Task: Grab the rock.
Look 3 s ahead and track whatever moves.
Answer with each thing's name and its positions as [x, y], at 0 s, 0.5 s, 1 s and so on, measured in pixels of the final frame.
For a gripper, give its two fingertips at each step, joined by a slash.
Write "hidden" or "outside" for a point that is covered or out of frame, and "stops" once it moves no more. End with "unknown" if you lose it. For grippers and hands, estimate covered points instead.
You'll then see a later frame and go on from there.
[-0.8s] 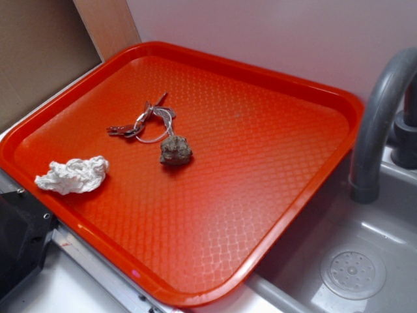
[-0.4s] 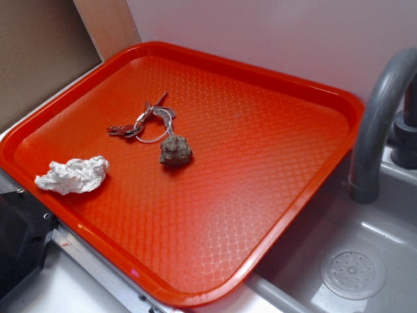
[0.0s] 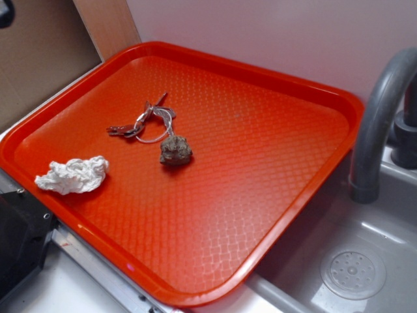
brown-gray rock: [176, 151] [176, 151] [176, 151] [176, 151] [177, 153] [157, 140] [101, 65]
robot's right gripper: outside/[3, 17] [44, 53]/[91, 45] [125, 104]/[171, 106] [162, 144]/[207, 154] [174, 158]/[213, 170] [160, 157]/[194, 171] [104, 67]/[135, 80]

